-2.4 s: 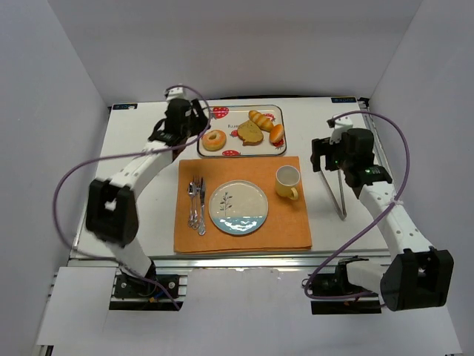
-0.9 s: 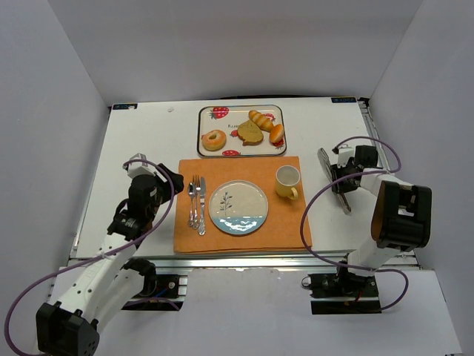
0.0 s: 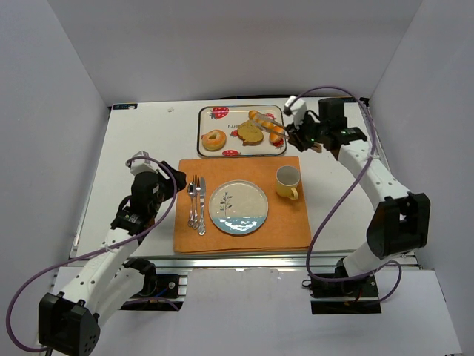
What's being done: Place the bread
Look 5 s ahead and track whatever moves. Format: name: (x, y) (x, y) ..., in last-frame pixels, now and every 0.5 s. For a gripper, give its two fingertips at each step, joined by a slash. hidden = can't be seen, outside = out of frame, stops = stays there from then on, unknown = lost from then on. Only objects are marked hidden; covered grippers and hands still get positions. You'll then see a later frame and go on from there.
metal tongs: (284, 133) (271, 142) (273, 143) (272, 142) (264, 143) (268, 170) (272, 197) (267, 187) (245, 145) (239, 144) (236, 143)
bread slice: (250, 133) (250, 133) (250, 132) (247, 131) (235, 128) (236, 161) (238, 194) (238, 204) stops
robot's right gripper: (289, 141)/(295, 134) (275, 148)/(277, 141) (278, 148)/(280, 140) (280, 145)/(280, 144) (282, 144)/(282, 142) (287, 192)/(287, 190) (287, 208)/(286, 197) (280, 190)/(280, 181) (250, 150)/(250, 141) (244, 143)/(244, 133) (242, 144)/(242, 133)

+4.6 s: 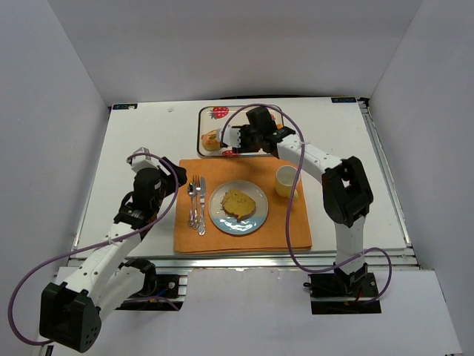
metal tongs: (238, 144) (236, 143) (236, 145) (237, 145) (240, 143) (262, 192) (270, 205) (270, 197) (289, 182) (341, 178) (344, 182)
bagel: (214, 140) (213, 140) (213, 140) (212, 139) (212, 136) (232, 187) (241, 203) stops
robot's left gripper: (169, 178)/(184, 169) (169, 177)/(184, 169) (168, 177)/(183, 168) (168, 176)/(183, 168) (167, 174)/(182, 165) (167, 174)/(182, 165) (167, 174)/(181, 165) (167, 174)/(181, 165) (179, 170)/(180, 169) (184, 174)/(195, 170) (188, 174)/(200, 169)
robot's right gripper: (244, 145)/(243, 135) (242, 144)/(242, 134) (244, 147)/(244, 137) (246, 146)/(246, 143) (249, 142)/(250, 138) (280, 196)/(280, 191) (284, 211)/(283, 197) (284, 205)/(284, 191) (309, 162)/(309, 162) (340, 186)/(342, 185) (334, 187)/(356, 185)

